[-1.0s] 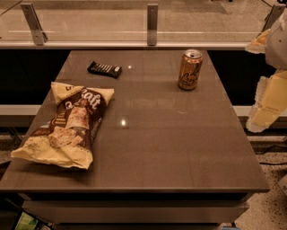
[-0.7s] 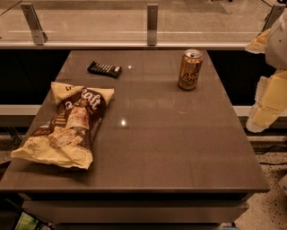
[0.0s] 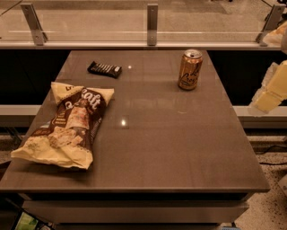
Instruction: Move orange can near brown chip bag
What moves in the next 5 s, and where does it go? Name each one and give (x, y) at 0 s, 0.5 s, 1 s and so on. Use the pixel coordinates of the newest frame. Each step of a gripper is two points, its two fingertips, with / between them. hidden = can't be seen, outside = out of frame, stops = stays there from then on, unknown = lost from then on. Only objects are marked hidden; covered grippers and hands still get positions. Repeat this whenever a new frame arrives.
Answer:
robot gripper: (253, 112)/(265, 41) (245, 101)/(269, 38) (234, 90)/(266, 36) (221, 82)/(258, 36) (213, 78)/(251, 37) (209, 77)/(246, 40) (205, 75)/(241, 42) (198, 78)/(232, 48) (191, 80)/(223, 53) (187, 81)/(218, 55) (183, 80)/(212, 55)

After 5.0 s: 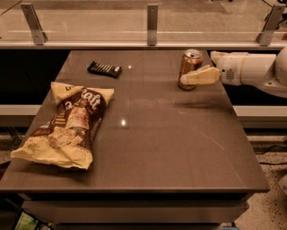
orange soda can: (190, 70) (190, 70) (190, 70) (189, 70) (188, 69) (186, 69) (184, 68) (180, 70) (175, 76) (168, 88) (161, 102)
robot gripper: (183, 80)/(212, 55) (180, 77)/(205, 56) (181, 71)/(196, 58) (180, 71)/(193, 59) (179, 70)/(190, 59) (178, 69)/(188, 59) (175, 69)/(186, 58) (171, 71)/(182, 59) (165, 78)/(177, 64) (157, 92)/(169, 77) (149, 106)/(161, 90)

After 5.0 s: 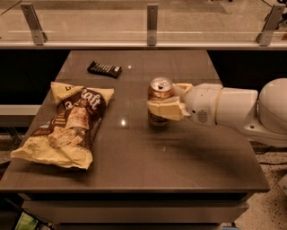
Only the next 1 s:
orange soda can: (161, 102) (148, 109) (136, 116)
robot gripper: (149, 106)/(161, 90) (137, 113)/(149, 97) (125, 121)/(137, 104)

